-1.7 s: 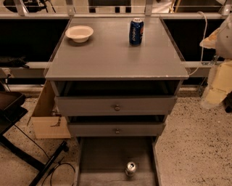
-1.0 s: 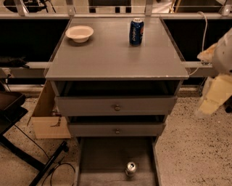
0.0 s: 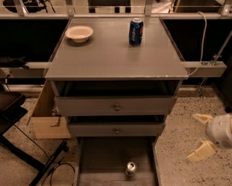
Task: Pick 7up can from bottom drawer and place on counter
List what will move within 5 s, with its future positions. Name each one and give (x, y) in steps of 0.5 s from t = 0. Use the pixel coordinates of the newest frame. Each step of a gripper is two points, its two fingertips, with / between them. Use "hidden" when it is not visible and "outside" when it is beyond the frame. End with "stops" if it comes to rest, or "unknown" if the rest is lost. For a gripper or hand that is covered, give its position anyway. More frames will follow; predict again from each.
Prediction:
robot gripper: (193, 116)/(185, 160) (191, 128)/(182, 169) (190, 133)/(181, 173) (180, 133)/(172, 172) (171, 137)/(166, 174) (169, 142)/(164, 178) (164, 144)/(159, 179) (155, 145)/(152, 179) (147, 147)/(147, 179) (143, 150)/(142, 181) (138, 153)/(138, 183)

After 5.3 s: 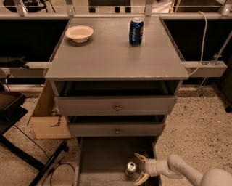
silver 7up can: (130, 169) (131, 169) (129, 169) (131, 164) (133, 160) (129, 157) (126, 157) (133, 146) (136, 139) (135, 120) (133, 98)
robot gripper: (134, 154)/(134, 184) (128, 158)/(128, 179) (125, 161)/(124, 174) (127, 157)/(126, 170) (130, 152)/(128, 165) (125, 148)/(122, 161) (121, 145)/(118, 161) (127, 133)/(124, 150) (130, 126)/(127, 143) (129, 107)/(125, 123) (126, 84)/(121, 98)

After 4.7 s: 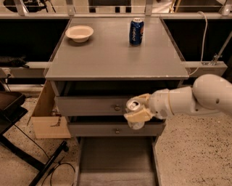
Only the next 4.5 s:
silver 7up can: (135, 114) (132, 89) (127, 69) (121, 56) (117, 55) stops
robot gripper: (129, 101)/(124, 116) (125, 76)/(120, 89) (121, 56)/(115, 67) (115, 44)/(109, 53) (112, 44)/(106, 52) (111, 44)/(105, 52) (111, 44)/(105, 52) (112, 42)/(104, 55) (115, 29)/(105, 43) (117, 11)/(108, 22)

